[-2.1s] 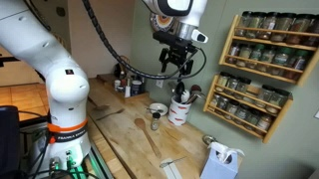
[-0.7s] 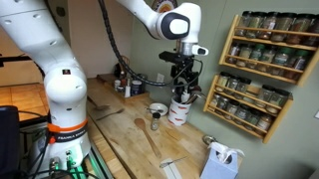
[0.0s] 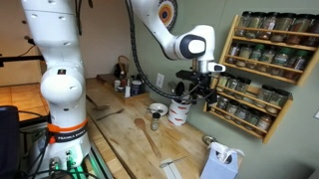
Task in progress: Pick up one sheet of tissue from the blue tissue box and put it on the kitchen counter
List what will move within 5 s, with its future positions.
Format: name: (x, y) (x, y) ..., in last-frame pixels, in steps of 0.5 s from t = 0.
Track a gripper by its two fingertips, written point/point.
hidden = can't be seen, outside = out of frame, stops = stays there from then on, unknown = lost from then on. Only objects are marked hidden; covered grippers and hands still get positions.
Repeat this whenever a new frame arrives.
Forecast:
white tissue sheet: (225, 151) (225, 151) (225, 151) (225, 151) (225, 151) (225, 151) (224, 149) (223, 147) (220, 143) (209, 129) (205, 120)
blue tissue box: (219, 168) (219, 168) (219, 168) (219, 168) (219, 168) (219, 167) (219, 166) (219, 165) (217, 162) (203, 147) (205, 141)
gripper: (209, 110)/(195, 104) (225, 122)/(210, 116) (229, 134)/(212, 127) (226, 140)/(210, 132) (221, 144)/(208, 137) (219, 146)/(208, 140) (217, 145)/(212, 142) (217, 143)/(216, 143) (215, 133)/(214, 133) (215, 122)/(214, 121) (213, 112)/(212, 112)

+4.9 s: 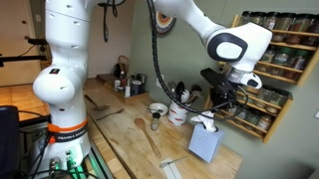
white tissue sheet: (206, 121) (202, 113) (206, 117) (210, 114) (212, 108) (207, 107) (208, 107) (208, 104) (205, 96) (199, 87) (183, 90)
blue tissue box: (206, 142) (198, 135) (193, 137) (189, 142) stops
gripper: (213, 113)/(213, 112) (208, 105)/(208, 105) (205, 101)/(205, 101) (208, 100)/(208, 100) (214, 93)/(214, 93) (210, 87)/(210, 87) (212, 92)/(212, 92) (213, 86)/(213, 86) (208, 76)/(208, 76) (201, 66)/(201, 66) (183, 70)/(183, 70)

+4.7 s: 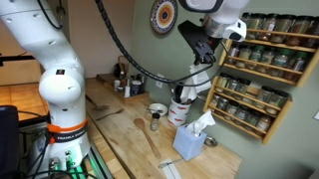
white tissue sheet: (196, 83) (173, 97) (159, 109) (159, 110) (160, 111) (163, 113) (165, 117) (163, 126) (162, 135) stops
gripper: (196, 64)/(196, 64) (171, 78)/(171, 78) (161, 90)/(161, 90) (156, 95)/(156, 95) (157, 95)/(157, 95) (159, 96)/(159, 96) (163, 100)/(163, 100) (163, 115)/(163, 115) (161, 129)/(161, 129) (159, 136)/(159, 136) (166, 135)/(165, 128)

